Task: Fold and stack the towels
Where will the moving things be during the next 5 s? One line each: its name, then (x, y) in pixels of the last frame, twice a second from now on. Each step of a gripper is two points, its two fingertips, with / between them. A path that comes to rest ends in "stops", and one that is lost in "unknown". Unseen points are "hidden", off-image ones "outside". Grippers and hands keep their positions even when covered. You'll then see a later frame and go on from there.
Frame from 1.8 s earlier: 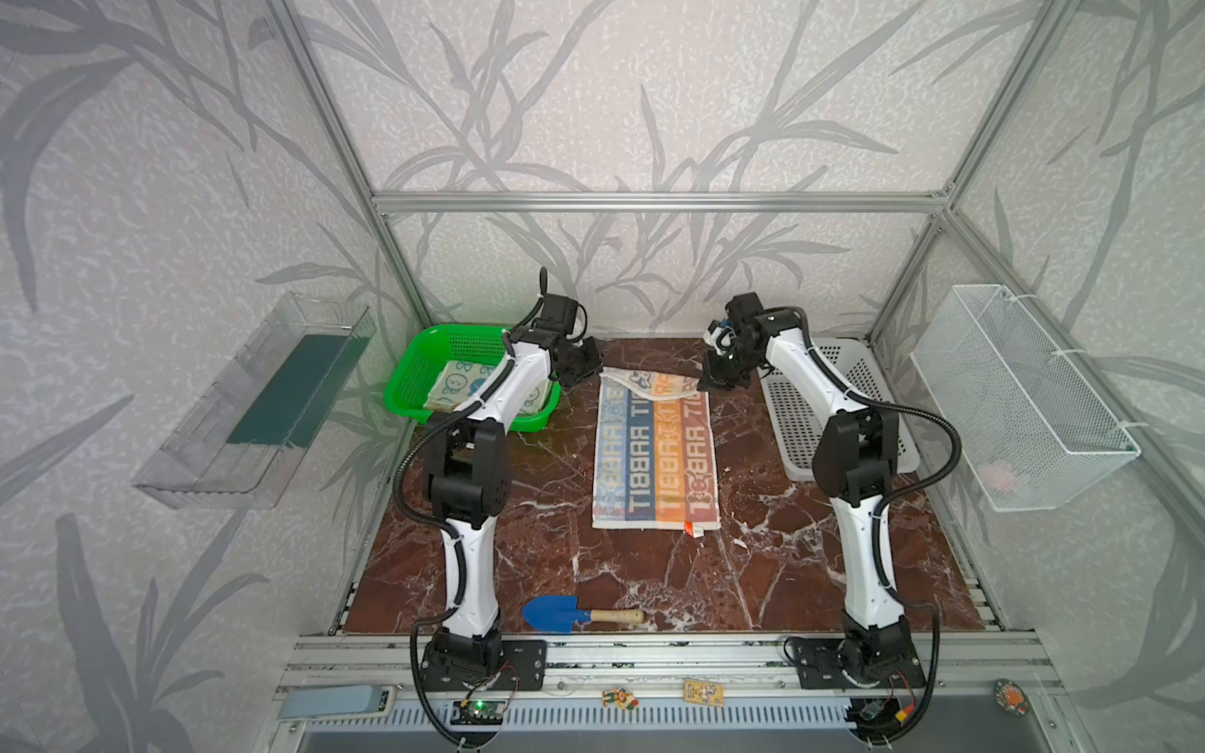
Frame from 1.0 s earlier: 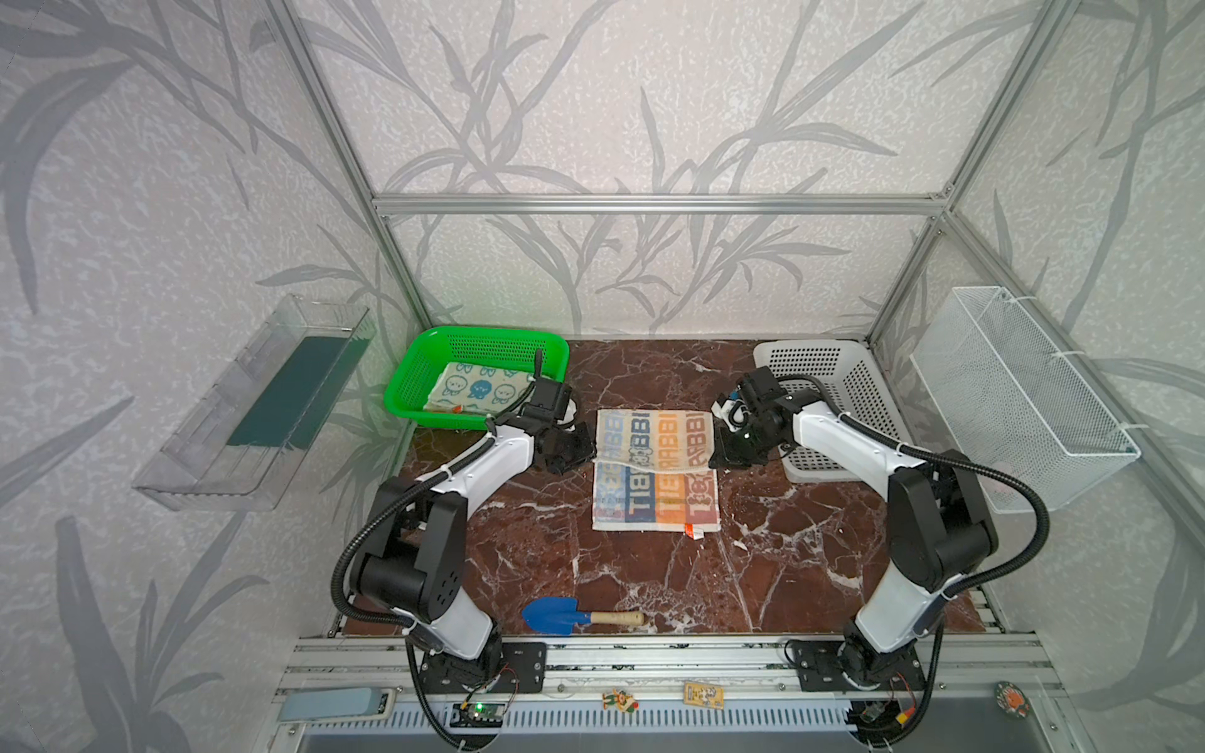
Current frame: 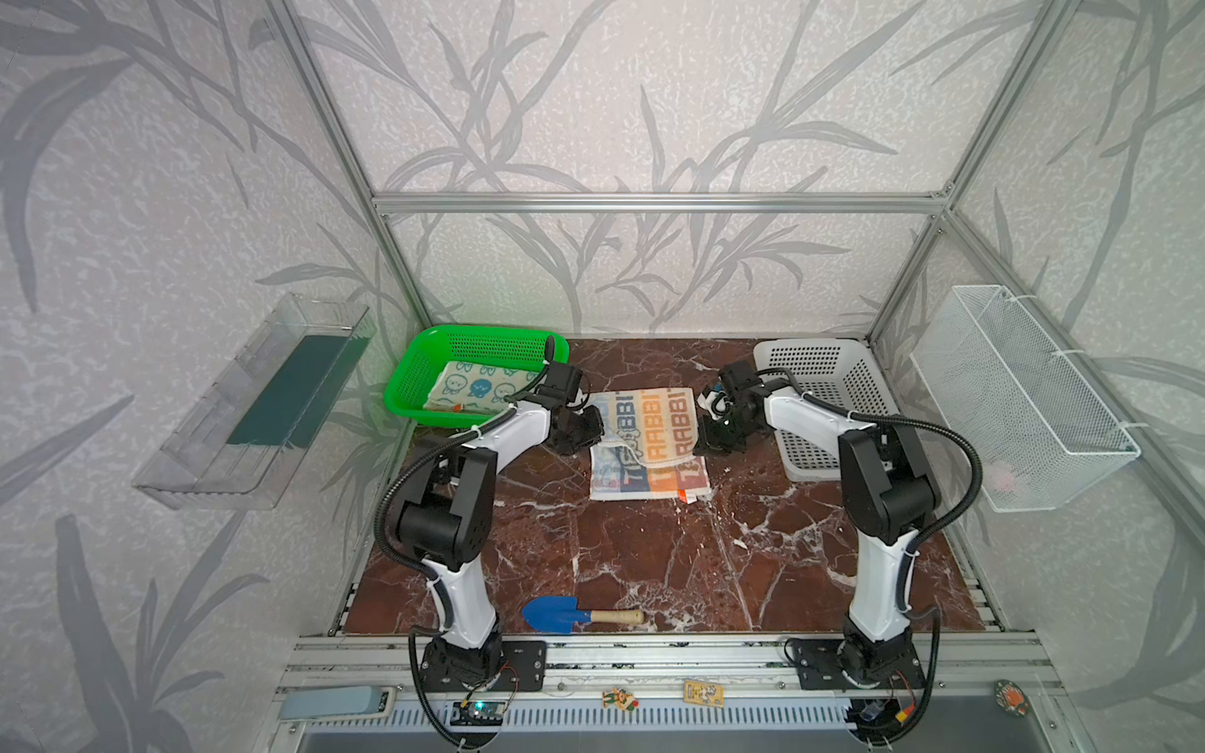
robot's left gripper: (601, 441)/(602, 440) (594, 444)/(595, 444) (593, 478)/(594, 478) (595, 487)/(596, 486) (591, 450)/(591, 449) (581, 485)/(582, 484) (583, 496)/(584, 496) (582, 499)/(584, 498) (569, 469)/(608, 454) (598, 400)/(630, 377) (603, 410)/(632, 386)
robot's right gripper: (693, 454)/(695, 454) (698, 446)/(700, 446) (707, 487)/(709, 487) (698, 496)/(700, 497) (695, 459)/(697, 460) (700, 494)/(702, 494) (696, 507)/(698, 507) (693, 506)/(698, 507) (673, 476)/(708, 477) (666, 380)/(692, 396) (656, 395)/(679, 415)

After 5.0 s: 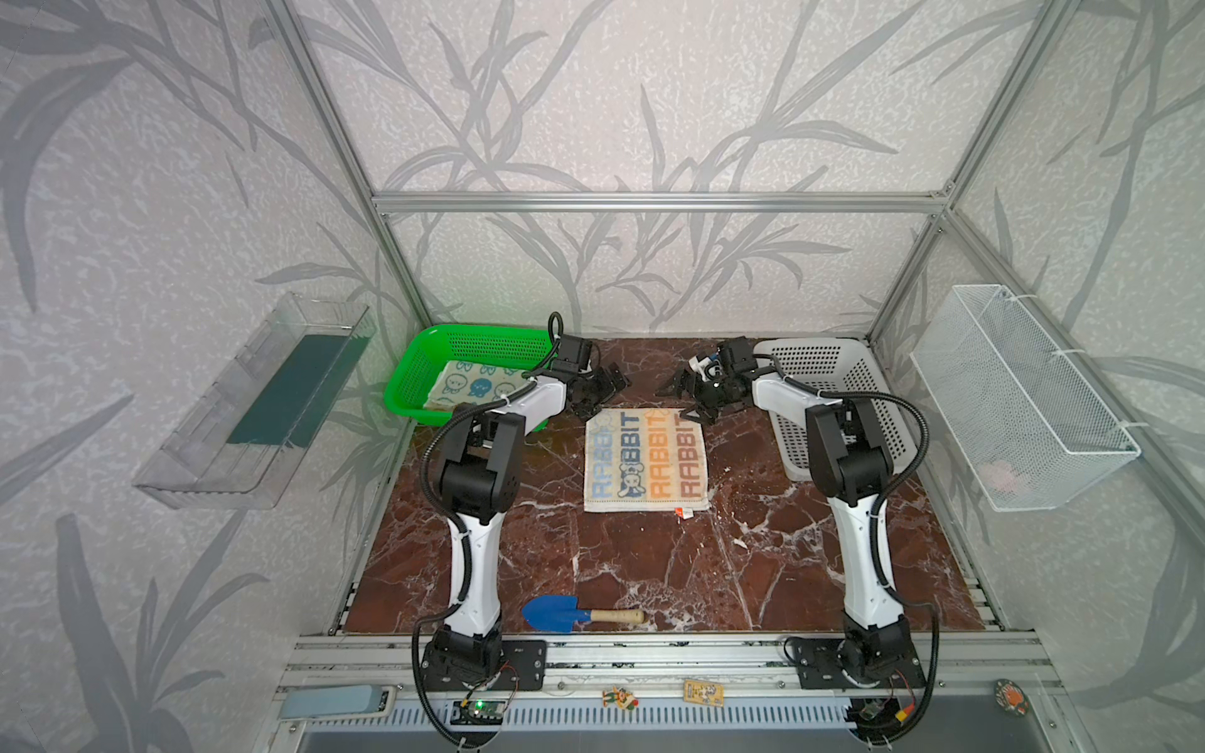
robot's left gripper: (603, 408)/(632, 385) (601, 417)/(632, 397) (609, 428)/(643, 412) (609, 429)/(644, 415) (608, 429)/(644, 416) (595, 428)/(633, 420) (578, 411)/(619, 410) (585, 402)/(628, 410) (582, 396)/(625, 406) (582, 398)/(624, 407) (597, 419)/(633, 421)
robot's right gripper: (656, 394)/(679, 414) (662, 403)/(685, 419) (675, 422)/(702, 435) (684, 405)/(712, 420) (670, 409)/(698, 423) (674, 409)/(702, 423) (681, 407)/(710, 419) (695, 406)/(725, 408) (702, 420)/(719, 419) (704, 421)/(713, 420) (707, 421)/(708, 421)

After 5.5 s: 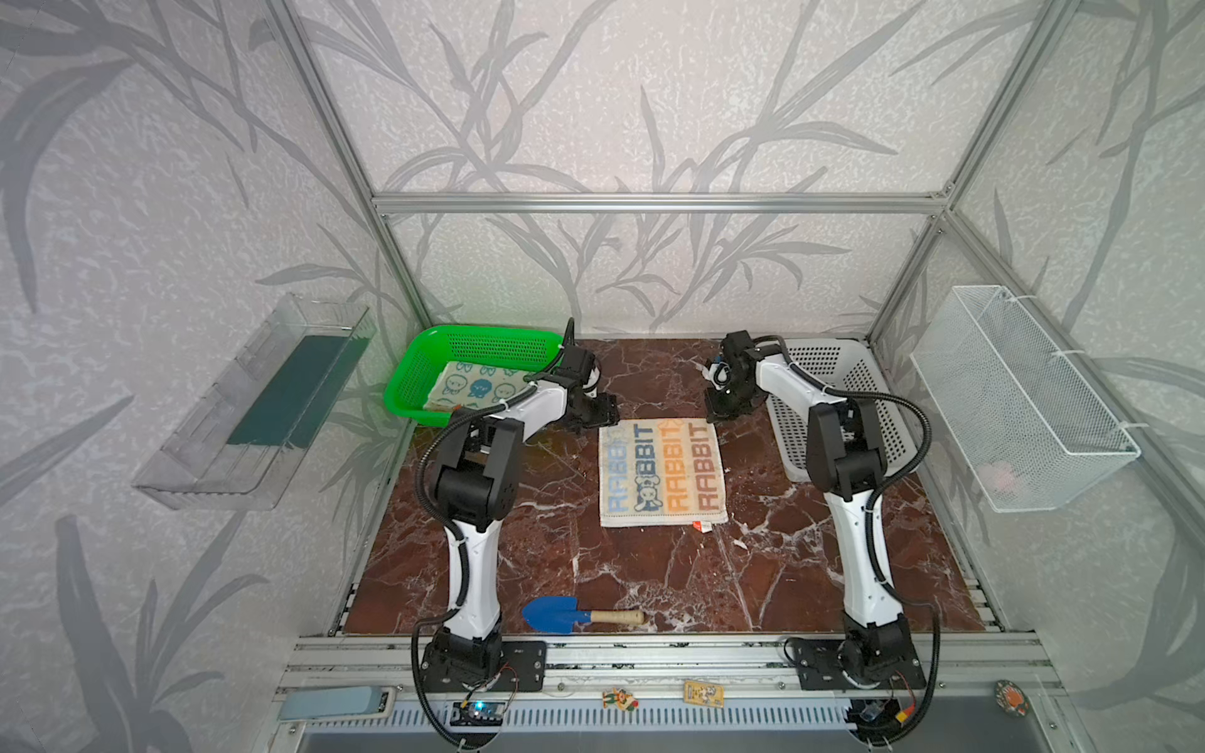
robot's left gripper: (592, 423)/(620, 419) (598, 425)/(615, 423) (603, 426)/(607, 425) (605, 422)/(605, 422) (603, 410)/(604, 410) (594, 425)/(595, 425) (592, 490)/(593, 490) (595, 452)/(596, 452) (590, 442)/(591, 442) (590, 464)/(591, 464) (591, 471)/(619, 467)
robot's right gripper: (706, 421)/(708, 421) (706, 421)/(707, 421) (706, 421)/(707, 421) (707, 422)/(709, 422) (712, 412)/(714, 412) (718, 430)/(719, 430) (717, 488)/(718, 489) (709, 459)/(710, 459) (712, 446)/(713, 446) (713, 470)/(715, 471) (703, 473)/(718, 477)

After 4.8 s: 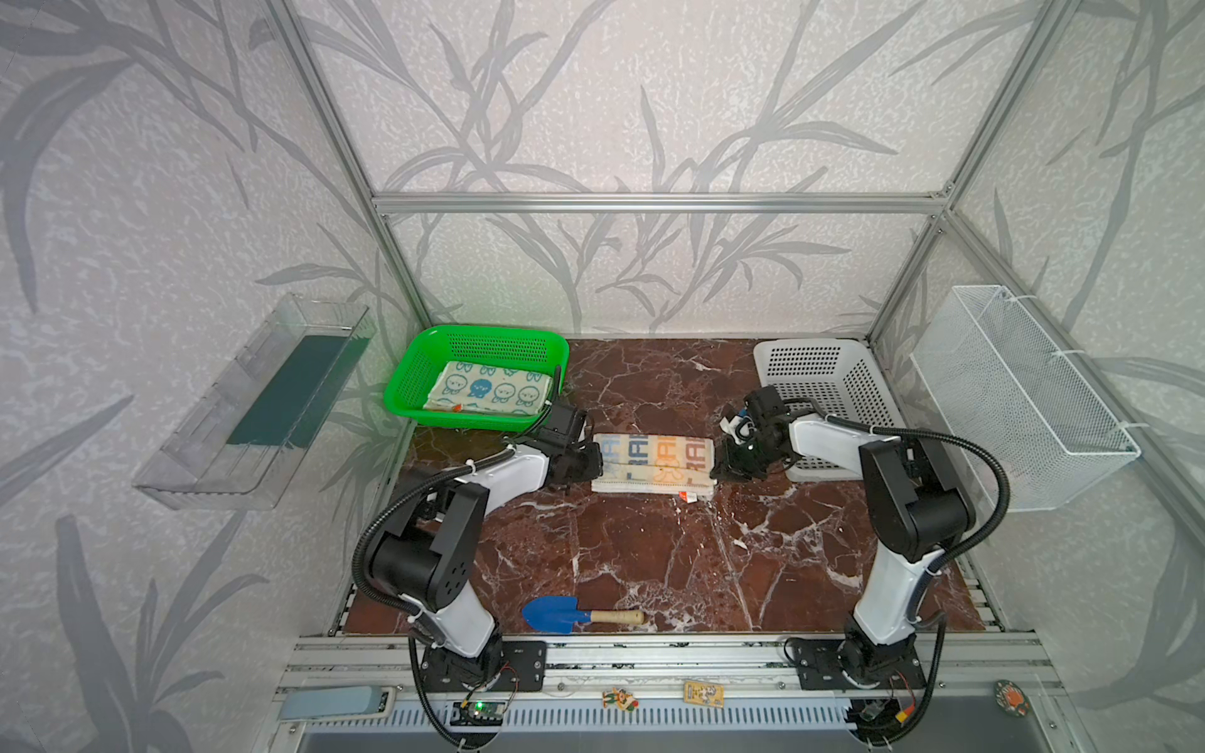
robot's left gripper: (592, 468)/(600, 467) (597, 450)/(638, 443) (615, 448)/(649, 432) (608, 478)/(642, 462) (599, 458)/(637, 448) (582, 486)/(614, 476) (584, 486)/(600, 481) (587, 479)/(595, 476) (591, 475)/(593, 474) (592, 473)/(592, 473) (593, 465)/(593, 465)
robot's right gripper: (711, 476)/(714, 477) (683, 457)/(713, 465) (662, 455)/(689, 469) (668, 471)/(693, 486) (682, 459)/(712, 469) (700, 478)/(721, 484) (704, 486)/(717, 490) (708, 486)/(715, 488) (711, 488)/(716, 489) (714, 487)/(717, 487) (717, 480)/(718, 480)

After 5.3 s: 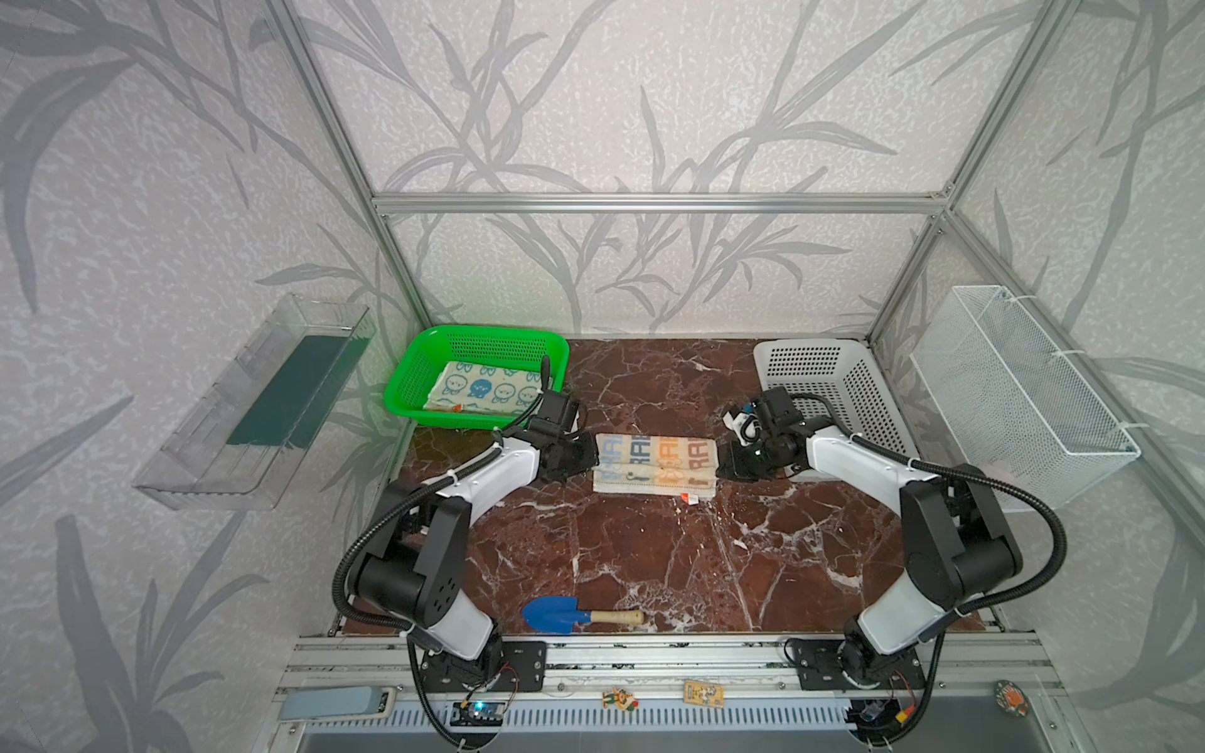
RABBIT-print towel: (655, 465) (653, 467) (653, 467) (653, 469) (656, 469) (656, 467) (633, 450) (567, 392) (529, 376) (522, 375) (507, 380)
robot's left gripper: (592, 460)/(593, 460) (592, 478)/(592, 478) (579, 480)/(609, 470) (585, 457)/(624, 446) (604, 466)/(633, 463) (616, 471)/(617, 471) (602, 436)/(603, 436) (549, 368)/(550, 369) (486, 360)/(488, 361) (474, 356)/(475, 357) (469, 362)/(470, 363)
robot's right gripper: (716, 475)/(718, 475) (714, 491)/(716, 491) (704, 488)/(729, 490) (692, 468)/(729, 471) (681, 470)/(717, 475) (671, 467)/(707, 474) (667, 457)/(703, 462) (638, 409)/(671, 410) (603, 395)/(635, 392) (594, 399)/(626, 396) (592, 404)/(624, 402)

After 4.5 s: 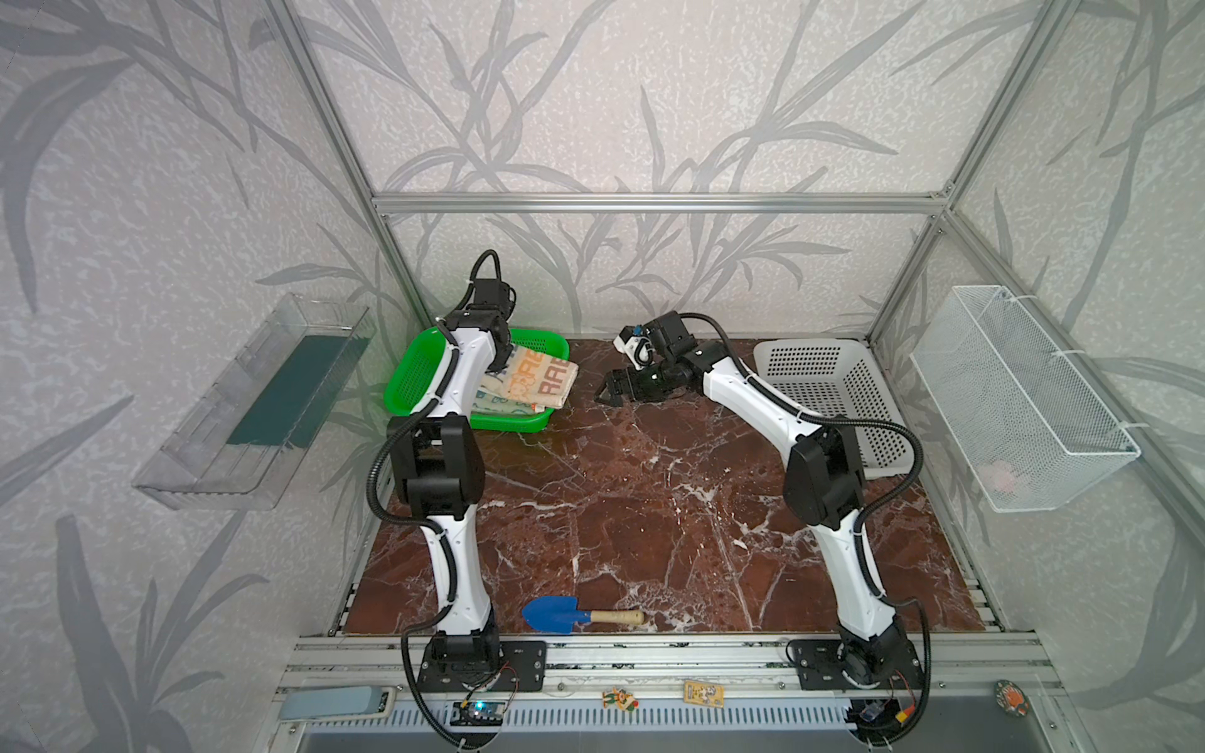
RABBIT-print towel: (522, 375) (507, 380) (498, 384) stops
robot's left gripper: (474, 356)/(475, 357) (469, 362)/(470, 363) (462, 358)/(464, 359) (458, 365)/(460, 366) (435, 351)/(475, 369) (474, 352)/(517, 350) (502, 387)/(542, 380) (502, 363)/(544, 357) (615, 355)/(659, 375) (672, 410)/(714, 438) (641, 423)/(687, 449)
robot's right gripper: (594, 399)/(626, 396) (592, 404)/(624, 402) (591, 405)/(622, 403) (591, 402)/(622, 400) (591, 402)/(622, 401) (603, 408)/(633, 408) (609, 410)/(639, 412) (624, 401)/(656, 402) (733, 403)/(780, 402) (770, 435)/(787, 436) (717, 420)/(724, 421)

